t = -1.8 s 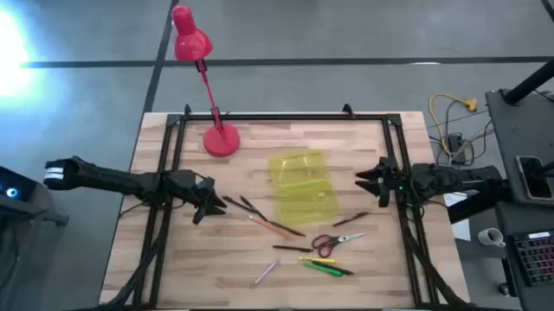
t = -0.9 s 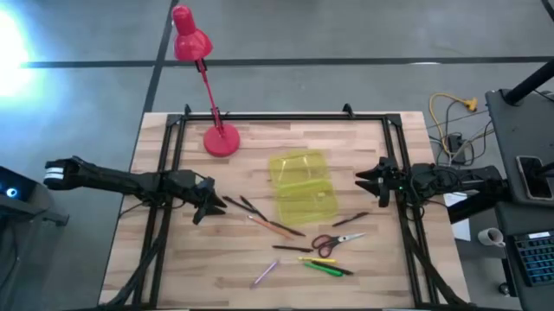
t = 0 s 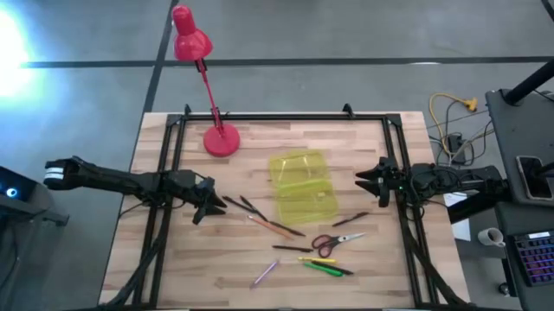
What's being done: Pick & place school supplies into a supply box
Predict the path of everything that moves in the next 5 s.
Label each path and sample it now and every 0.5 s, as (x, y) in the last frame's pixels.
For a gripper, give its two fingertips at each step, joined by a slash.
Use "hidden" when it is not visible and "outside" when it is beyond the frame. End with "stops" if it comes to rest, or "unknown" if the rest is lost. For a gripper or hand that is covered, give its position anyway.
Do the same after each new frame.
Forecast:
robot's right gripper: (355, 182)/(356, 176) (357, 178)/(353, 174) (343, 188)/(340, 186) (336, 222)/(338, 217) (349, 244)/(347, 235) (326, 248)/(324, 239) (327, 250)/(325, 241) (329, 248)/(327, 242) (328, 248)/(328, 245) (324, 238)/(324, 235) (303, 199)/(304, 197)

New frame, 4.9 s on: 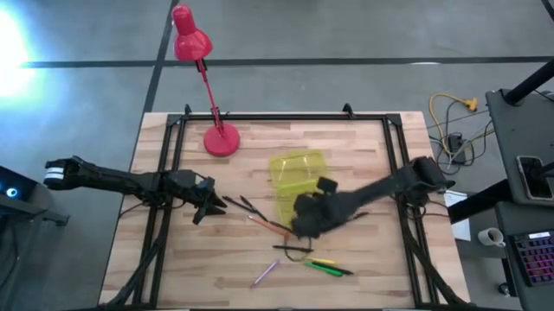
black pen: (240, 206) (240, 206) (240, 206) (240, 206) (240, 206) (240, 206) (240, 205) (243, 203) (272, 198) (310, 195) (312, 199)
black pen: (254, 208) (254, 208) (254, 208) (254, 208) (254, 208) (254, 208) (254, 208) (261, 202) (266, 198) stops
robot's left gripper: (227, 208)/(226, 213) (227, 208)/(226, 213) (227, 208)/(226, 213) (228, 207)/(228, 211) (230, 199)/(230, 205) (239, 198)/(237, 205) (238, 203)/(236, 209) (236, 205)/(236, 206) (275, 187)/(275, 188) (309, 195)/(310, 196) (305, 195)/(307, 200)
robot's right gripper: (310, 202)/(311, 199) (295, 201)/(295, 198) (290, 206)/(291, 200) (287, 200)/(291, 190) (294, 197)/(297, 186) (307, 203)/(310, 192) (326, 195)/(330, 186) (352, 170)/(356, 166) (353, 161)/(356, 159) (362, 154)/(365, 152) (366, 154)/(370, 152)

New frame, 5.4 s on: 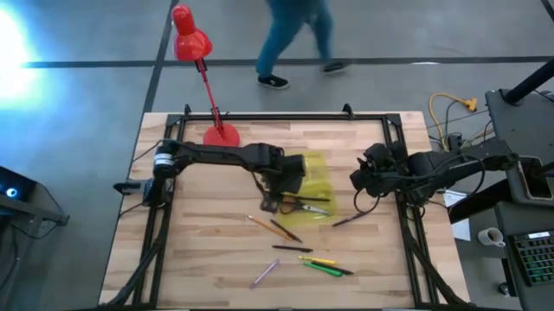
black pen: (266, 198) (266, 198) (266, 198) (263, 200) (272, 200) (298, 197) (310, 201) stops
robot's left gripper: (282, 192)/(280, 199) (265, 192)/(261, 197) (267, 192)/(263, 197) (257, 200)/(257, 200) (277, 197)/(277, 197) (307, 196)/(307, 197) (302, 199)/(303, 203) (302, 189)/(303, 194) (288, 187)/(289, 191) (264, 180)/(266, 184) (263, 177)/(265, 181)
robot's right gripper: (358, 158)/(363, 155) (355, 159)/(359, 156) (354, 160)/(358, 157) (355, 160)/(359, 157) (356, 156)/(360, 154) (356, 174)/(359, 171) (363, 199)/(364, 193) (359, 213)/(358, 206) (353, 221)/(351, 213) (353, 223)/(353, 221) (354, 227)/(354, 227)

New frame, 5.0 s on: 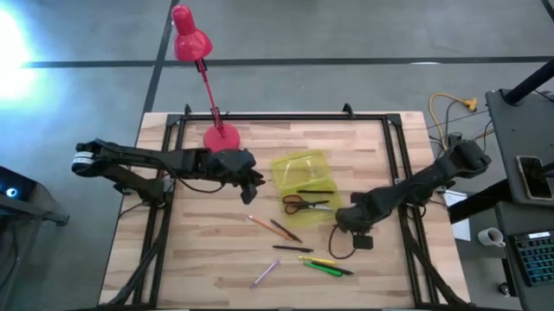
orange pencil: (271, 228) (271, 228) (271, 228) (271, 228) (271, 228) (271, 228) (271, 228) (271, 228) (267, 225) (267, 236) (271, 239)
robot's left gripper: (263, 177)/(265, 181) (261, 184)/(263, 188) (255, 195)/(256, 200) (251, 214)/(250, 219) (254, 219)/(252, 224) (266, 223)/(265, 227) (263, 221)/(260, 226) (259, 221)/(259, 222) (255, 219)/(255, 219) (279, 208)/(279, 208) (259, 228)/(259, 228)
robot's right gripper: (354, 227)/(354, 227) (328, 209)/(328, 209) (319, 205)/(319, 200) (320, 208)/(321, 198) (328, 218)/(334, 209) (339, 222)/(345, 213) (339, 222)/(345, 212) (339, 221)/(344, 211) (340, 221)/(346, 212) (345, 202)/(355, 198) (347, 213)/(356, 207)

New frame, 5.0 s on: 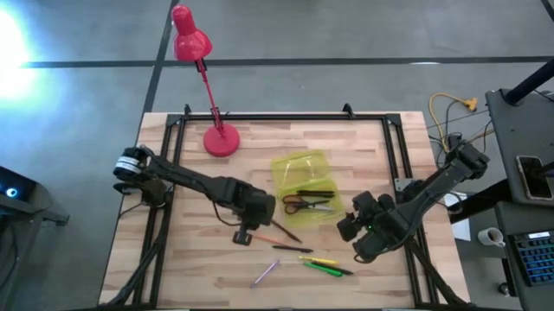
orange pencil: (271, 239) (271, 239) (271, 239) (271, 239) (271, 239) (266, 234) (282, 214) (305, 204) (310, 204) (312, 204) (314, 208)
robot's left gripper: (259, 228)/(259, 228) (265, 231)/(264, 238) (268, 237)/(266, 244) (270, 237)/(268, 242) (266, 238)/(266, 239) (264, 232)/(264, 232) (283, 211)/(283, 211) (314, 197)/(314, 198) (313, 201)/(314, 202) (315, 190)/(317, 193) (300, 226)/(298, 231)
robot's right gripper: (347, 213)/(356, 207) (342, 224)/(350, 218) (341, 223)/(350, 217) (341, 223)/(350, 217) (342, 222)/(351, 216) (343, 221)/(352, 215) (348, 212)/(358, 208) (351, 215)/(361, 212) (355, 220)/(365, 216) stops

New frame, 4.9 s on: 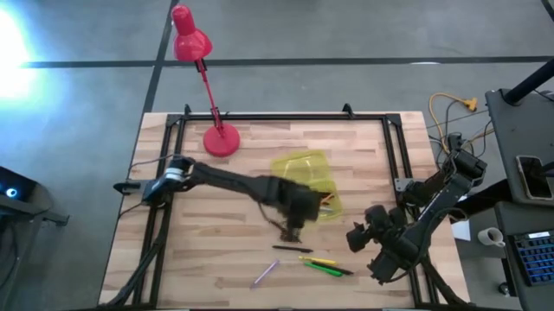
black pen: (286, 231) (286, 231) (286, 231) (287, 231) (287, 232) (279, 235) (294, 201) (308, 200) stops
robot's left gripper: (305, 219)/(304, 223) (281, 229)/(279, 234) (274, 223)/(272, 228) (276, 223)/(274, 227) (272, 228)/(271, 230) (267, 229)/(267, 229) (292, 205)/(292, 206) (294, 199)/(296, 204) (288, 208)/(289, 215) (273, 211)/(274, 218) (265, 209)/(266, 216)
robot's right gripper: (355, 222)/(365, 217) (358, 222)/(367, 217) (358, 222)/(367, 217) (357, 221)/(367, 216) (357, 221)/(367, 216) (358, 220)/(367, 216) (358, 220)/(368, 215) (344, 249)/(350, 241) (340, 269)/(343, 258) (340, 284)/(345, 273) (347, 277)/(350, 266)

